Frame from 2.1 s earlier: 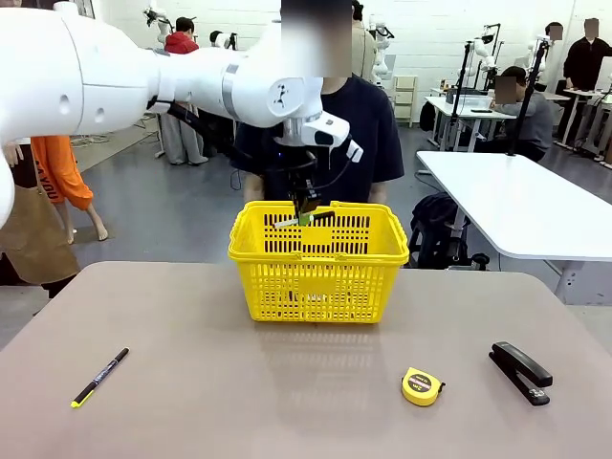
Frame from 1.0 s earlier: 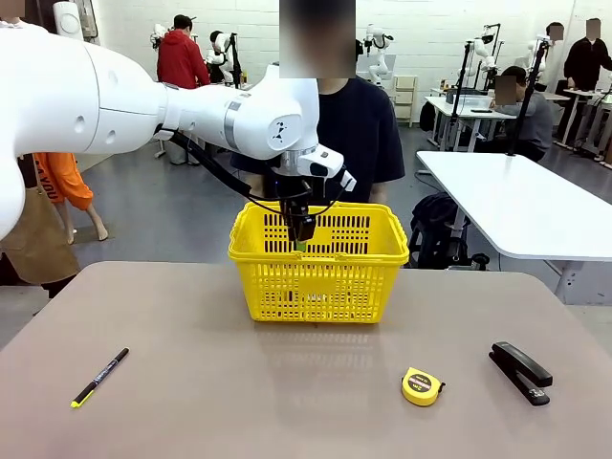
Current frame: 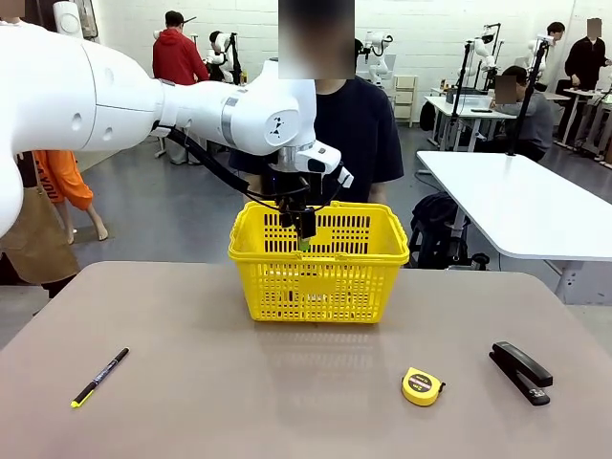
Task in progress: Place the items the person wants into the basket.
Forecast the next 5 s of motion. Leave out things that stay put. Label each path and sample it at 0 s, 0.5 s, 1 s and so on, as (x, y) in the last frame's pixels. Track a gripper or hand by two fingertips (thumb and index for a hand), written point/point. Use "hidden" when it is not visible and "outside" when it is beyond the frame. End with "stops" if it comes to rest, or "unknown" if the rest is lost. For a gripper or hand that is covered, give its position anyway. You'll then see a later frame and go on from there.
person's hand: outside outside outside outside outside outside outside outside outside (463, 248)/(484, 260) (452, 258)/(479, 275)
robot's left gripper: (302, 247)/(286, 226) (246, 198)/(227, 177) (127, 249)/(113, 223) (99, 261)/(82, 235) (98, 255)/(89, 231) outside outside outside stops

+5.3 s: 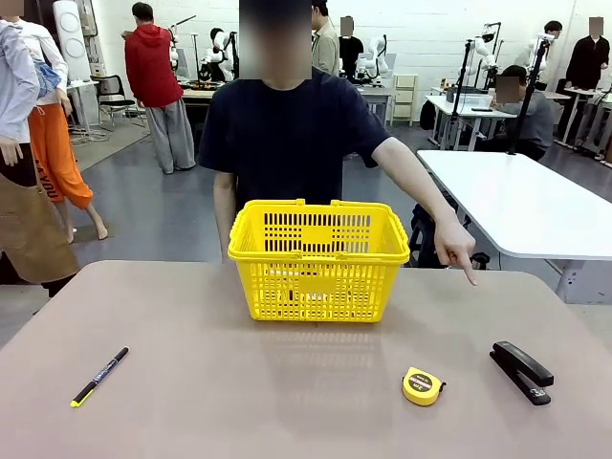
black stapler: (521, 372) (521, 372) (521, 372) (521, 372) (521, 372) (521, 372) (521, 372) (523, 372) (529, 321) (534, 258) (441, 214)
person's hand: (446, 264)/(475, 285) (447, 268)/(476, 290) (455, 272)/(483, 295) (462, 276)/(489, 300) (461, 278)/(488, 302) (460, 280)/(487, 305) (458, 282)/(485, 307) (460, 282)/(488, 307) outside outside outside
robot's right gripper: outside outside/(582, 244) (582, 294)/(538, 295) (557, 319)/(517, 327) (549, 342)/(511, 354) (547, 349)/(509, 362) (547, 362)/(519, 371) (542, 372)/(528, 377) (536, 369)/(527, 372) (553, 256)/(539, 257) (452, 202)/(442, 203)

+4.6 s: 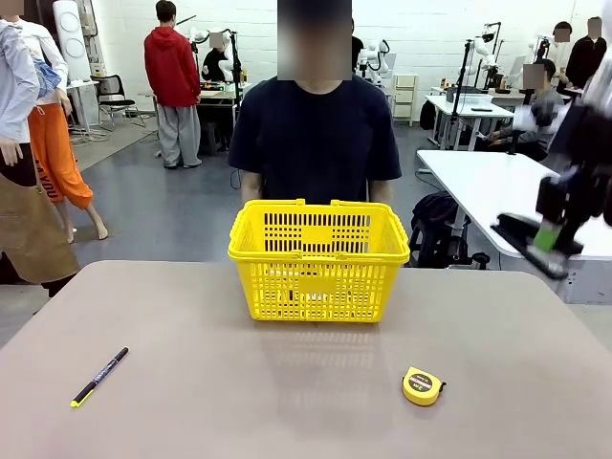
black stapler: (535, 246) (417, 206) (361, 218) (349, 230) (339, 248) (342, 277) (339, 297) stops
robot's right gripper: (555, 232)/(541, 233) (424, 206)/(414, 207) (376, 215)/(369, 218) (363, 227)/(358, 231) (350, 247)/(347, 253) (358, 257)/(351, 274) (352, 251)/(346, 268) (352, 243)/(345, 262) (415, 142)/(402, 165) outside outside

